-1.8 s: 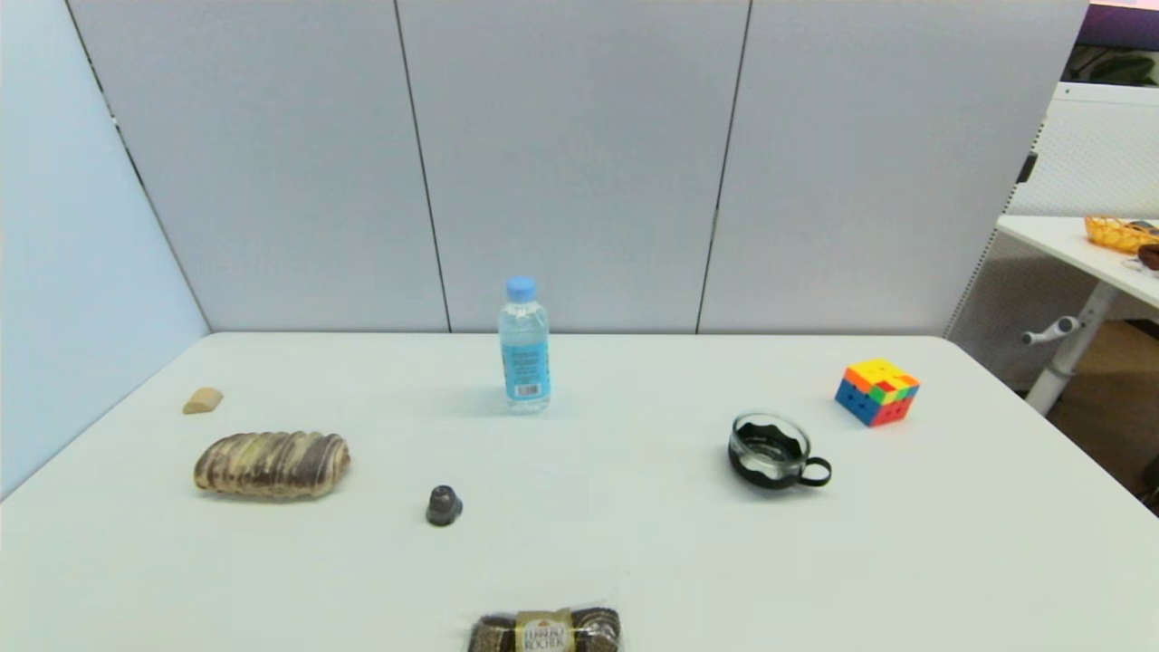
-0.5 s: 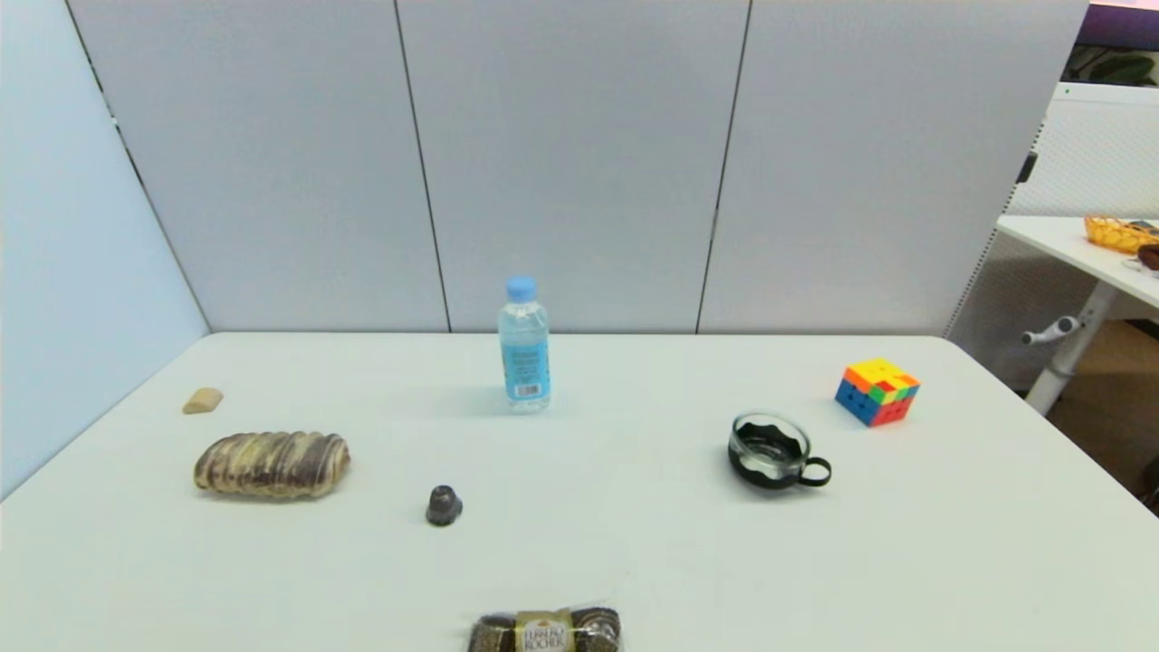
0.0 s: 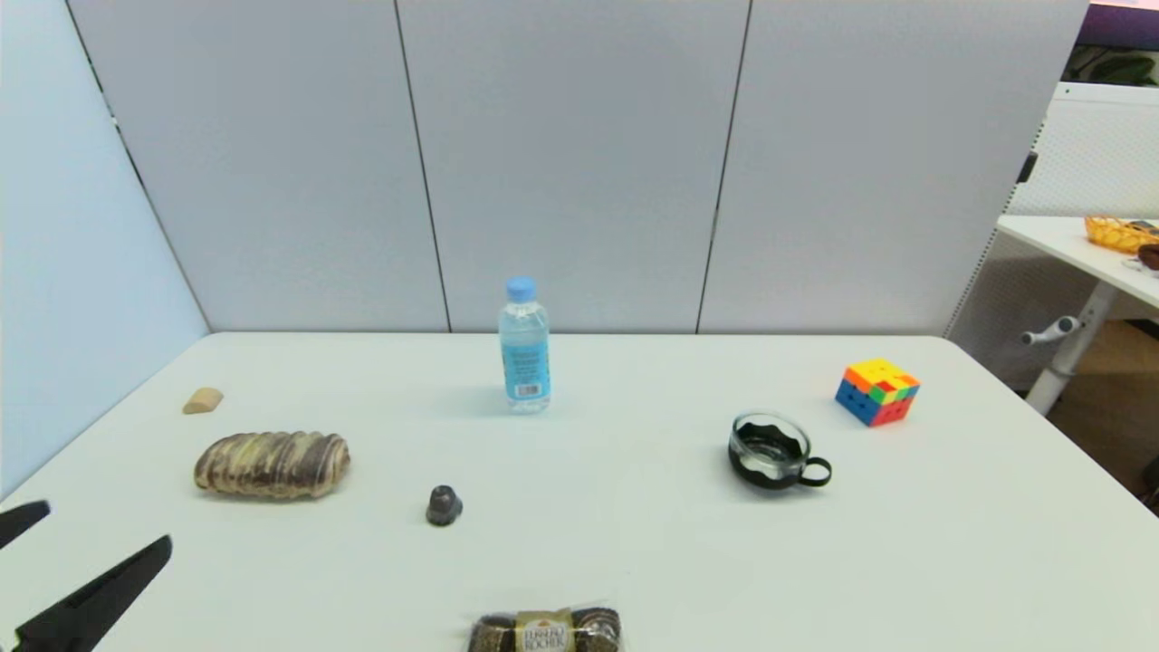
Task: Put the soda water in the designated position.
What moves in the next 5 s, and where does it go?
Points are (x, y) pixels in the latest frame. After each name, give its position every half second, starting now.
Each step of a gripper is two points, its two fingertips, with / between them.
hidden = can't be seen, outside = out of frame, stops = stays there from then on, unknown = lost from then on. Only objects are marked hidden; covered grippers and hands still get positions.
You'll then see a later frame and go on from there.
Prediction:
clear water bottle with blue cap and label: (525, 348) (525, 348) (525, 348) (525, 348) (525, 348) (525, 348) (525, 348) (526, 346) (527, 341) (528, 336) (499, 320)
robot's left gripper: outside/(137, 573) (312, 362)/(399, 401) (431, 328)/(502, 359) (483, 314)/(548, 341) (505, 306)/(568, 331) (515, 299)/(576, 322) (516, 302)/(577, 325) (516, 303)/(577, 326) (528, 308)/(562, 321) (528, 305)/(561, 317) (510, 277)/(545, 290)

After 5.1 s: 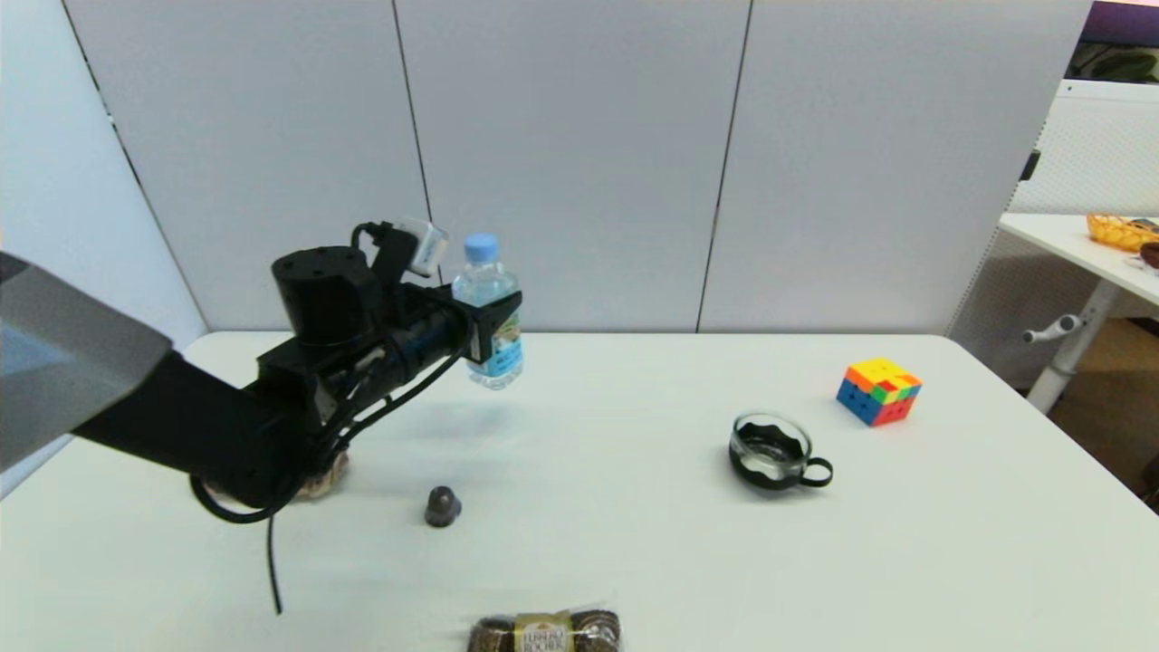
clear water bottle with blue cap and label: (489, 315) (403, 359) (317, 404) (361, 459) (405, 514) (423, 503) (420, 487) (424, 482) (425, 483) (421, 486) (417, 489)
small dark coffee capsule: (444, 505) (444, 505) (444, 505) hidden hidden hidden hidden hidden hidden hidden (464, 456)
robot's left gripper: (492, 278)/(529, 291) (392, 315)/(436, 329) (320, 353)/(370, 373) (364, 439)/(410, 478) (418, 468)/(462, 512) (435, 448)/(479, 486) (423, 426)/(467, 455) (426, 433)/(469, 461) (427, 434)/(470, 461) (418, 427)/(480, 467) (394, 424)/(471, 475)

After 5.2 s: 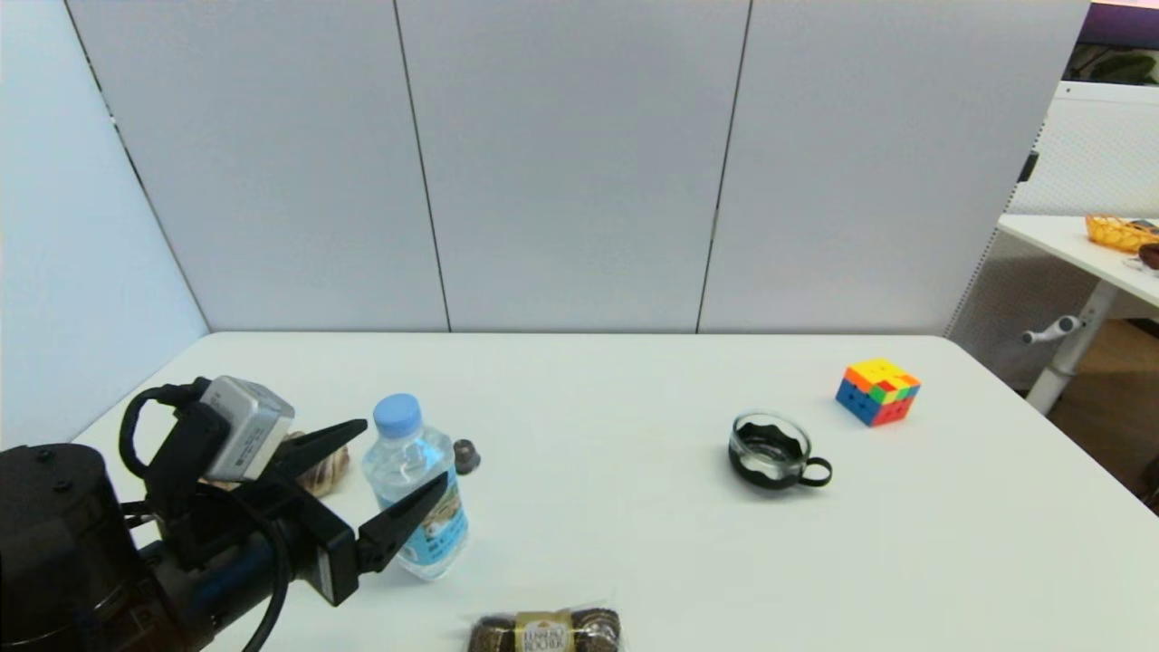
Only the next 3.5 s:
robot's left gripper: (367, 432)/(449, 487) (247, 432)/(345, 492) outside/(146, 434) outside/(34, 532) outside outside outside outside

